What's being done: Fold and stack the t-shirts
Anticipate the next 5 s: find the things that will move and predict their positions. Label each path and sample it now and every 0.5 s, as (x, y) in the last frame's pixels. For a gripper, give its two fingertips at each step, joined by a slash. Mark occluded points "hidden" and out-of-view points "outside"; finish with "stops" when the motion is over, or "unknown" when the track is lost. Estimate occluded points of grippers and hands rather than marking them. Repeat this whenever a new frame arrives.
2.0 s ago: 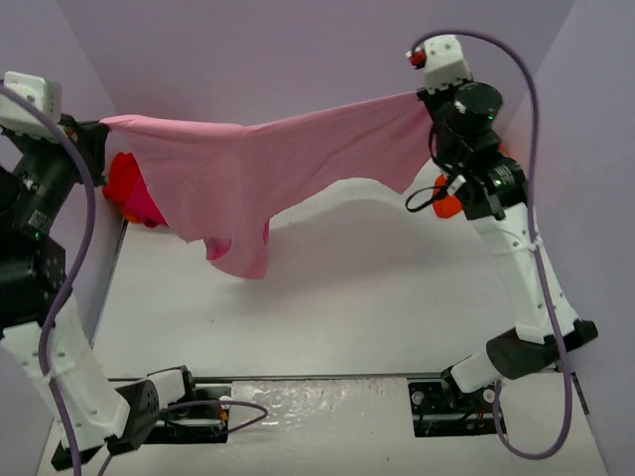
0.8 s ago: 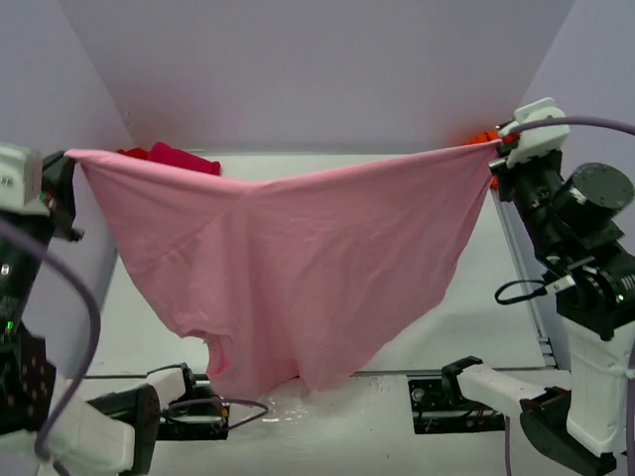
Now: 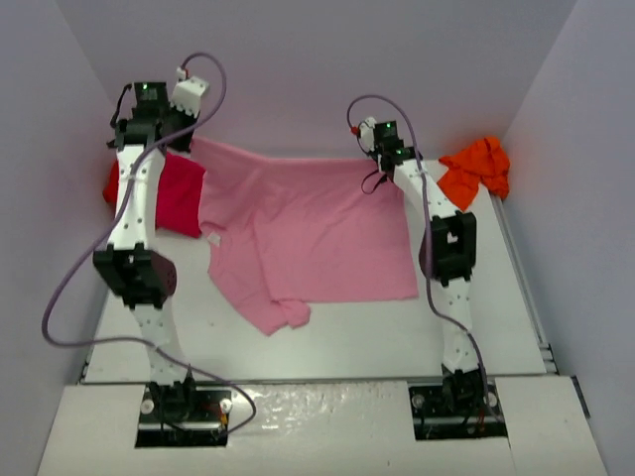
pink t-shirt: (301, 232) (314, 236) (314, 232) (316, 241) (316, 241) (316, 242) (316, 242) (316, 242) (315, 243) (314, 244) (323, 246)
left gripper: (192, 143)/(189, 148) (236, 172)/(232, 174) (221, 159)/(217, 162) (238, 202)/(226, 206) (246, 223)/(232, 223) (253, 244)/(238, 240) (270, 310)/(259, 317) (268, 315)/(261, 325) (259, 310)/(255, 317) (247, 313)/(244, 317) (226, 294)/(223, 298)
right gripper: (376, 159)/(379, 163) (377, 175)/(381, 177) (385, 170)/(389, 173) (394, 214)/(403, 209) (399, 231)/(408, 224) (403, 249)/(412, 238) (411, 252)/(421, 241) (436, 229)/(449, 221) (418, 244)/(429, 237) (392, 276)/(397, 273) (412, 274)/(418, 269)

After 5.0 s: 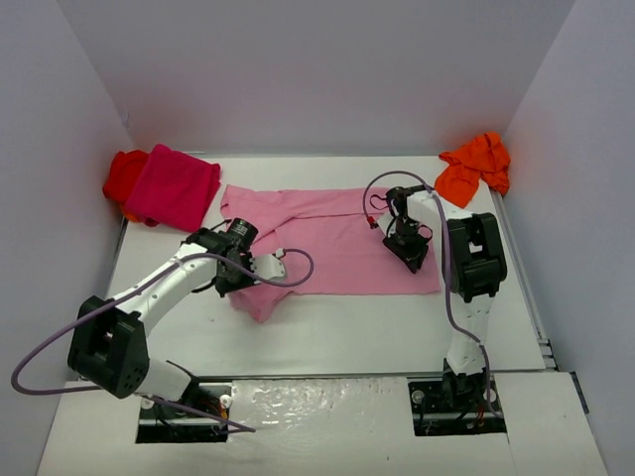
pink t-shirt: (323, 246) (328, 252) (335, 252) (335, 252) (335, 252) (335, 252) (335, 252) (335, 251) (336, 251) (339, 257) (335, 253)
left gripper: (224, 293)/(221, 297) (244, 265)/(234, 267) (223, 271)/(215, 282) (234, 338)/(226, 352) (242, 339)/(235, 353) (246, 333)/(242, 338) (244, 333)/(241, 337) (244, 326)/(242, 330) (242, 326)/(240, 330) (230, 326)/(227, 330) (238, 286)/(235, 290)
right gripper: (414, 274)/(420, 269) (426, 272)/(432, 267) (429, 261)/(437, 256) (438, 221)/(450, 215) (436, 225)/(449, 219) (440, 248)/(452, 239) (446, 287)/(457, 275) (446, 293)/(456, 280) (450, 289)/(454, 285) (456, 292)/(460, 288) (449, 255)/(454, 252)

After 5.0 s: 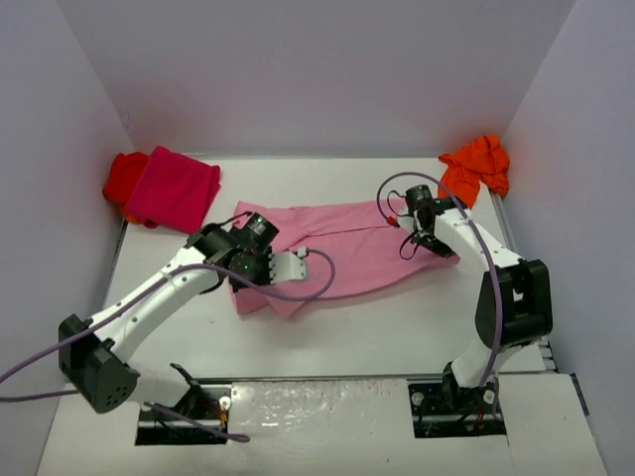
pink t-shirt: (335, 254) (337, 247) (337, 238) (339, 232) stops
left gripper: (237, 289)/(234, 293) (251, 246)/(249, 250) (255, 215)/(253, 218) (261, 197)/(256, 200) (261, 195)/(250, 199) (243, 183)/(237, 188) (278, 213)/(270, 214) (294, 220)/(287, 220) (296, 202)/(293, 205) (274, 246)/(269, 249) (275, 270)/(267, 268)
right gripper: (449, 257)/(454, 254) (444, 236)/(449, 233) (441, 222)/(445, 220) (436, 211)/(442, 209) (430, 208)/(439, 204) (433, 201)/(441, 198) (423, 225)/(433, 223) (419, 238)/(430, 236) (419, 240)/(430, 238) stops

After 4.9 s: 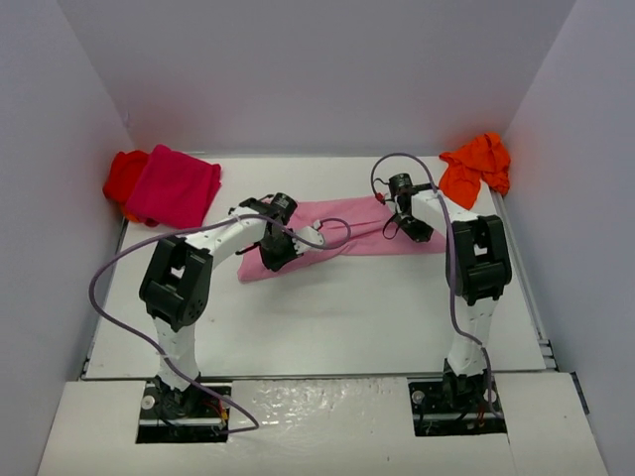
pink t-shirt: (339, 233) (341, 232) (346, 231) (347, 231) (347, 231) (346, 233) (346, 242) (326, 272) stops
left gripper: (277, 271)/(268, 268) (269, 269)/(265, 268) (237, 271)/(233, 270) (242, 242)/(231, 242) (264, 253)/(257, 253) (276, 270)/(273, 269) (269, 241)/(266, 240) (246, 222)/(243, 222) (250, 221)/(247, 220) (272, 236)/(269, 236) (283, 239)/(279, 238)
right gripper: (418, 242)/(430, 240) (438, 242)/(443, 239) (439, 248)/(444, 245) (429, 220)/(437, 217) (433, 216)/(441, 213) (437, 226)/(443, 223) (423, 275)/(427, 271) (369, 316)/(372, 311) (391, 277)/(396, 270) (410, 248)/(417, 240) (408, 267)/(415, 258)

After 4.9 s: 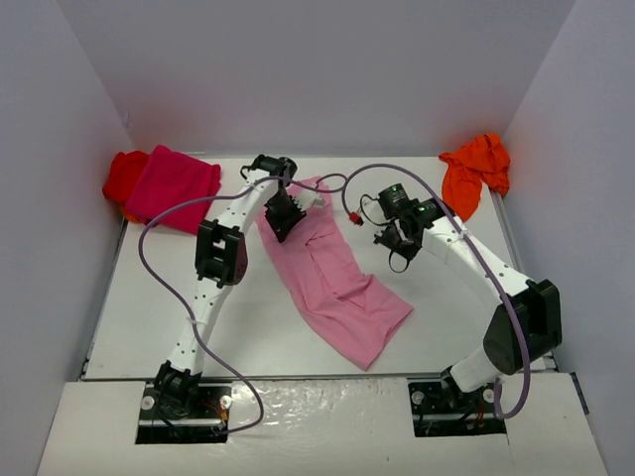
pink t-shirt: (329, 274) (322, 262) (319, 258) (317, 257) (316, 257) (317, 257) (317, 261) (312, 271) (308, 274) (309, 275) (300, 258)
left gripper: (283, 242)/(279, 241) (284, 226)/(280, 224) (273, 219)/(268, 217) (252, 219)/(248, 217) (244, 222)/(241, 220) (253, 225)/(246, 221) (255, 224)/(242, 215) (250, 226)/(237, 218) (259, 224)/(252, 221) (285, 228)/(281, 228) (282, 218)/(277, 219)
right gripper: (410, 261)/(417, 252) (401, 291)/(406, 284) (392, 293)/(397, 285) (383, 275)/(388, 265) (372, 266)/(378, 255) (367, 288)/(371, 279) (367, 325)/(368, 320) (352, 342)/(353, 337) (373, 293)/(377, 287) (400, 239)/(407, 232) (402, 243)/(410, 236)

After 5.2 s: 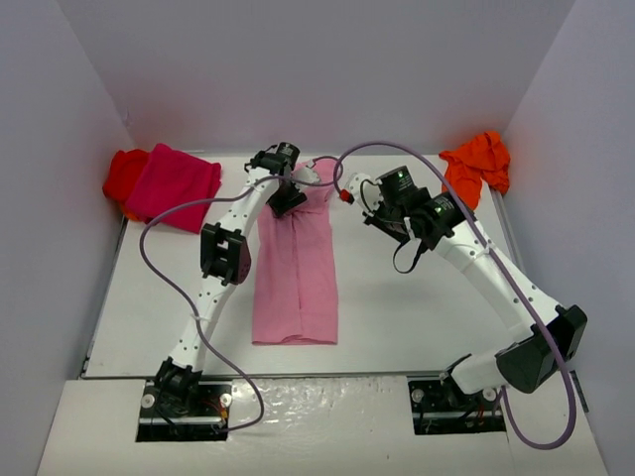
pink t-shirt: (297, 253) (294, 242) (292, 236) stops
left gripper: (281, 215)/(276, 216) (282, 206)/(277, 205) (260, 237)/(252, 232) (242, 288)/(228, 278) (244, 300)/(232, 294) (247, 306)/(236, 304) (246, 311)/(241, 309) stops
right gripper: (403, 244)/(411, 237) (406, 243)/(416, 235) (395, 267)/(409, 260) (364, 282)/(383, 270) (338, 303)/(353, 296) (321, 320)/(332, 318) (315, 323)/(325, 323) (314, 335)/(319, 334) (318, 328)/(329, 325) (320, 323)/(333, 321) (319, 319)/(329, 319)

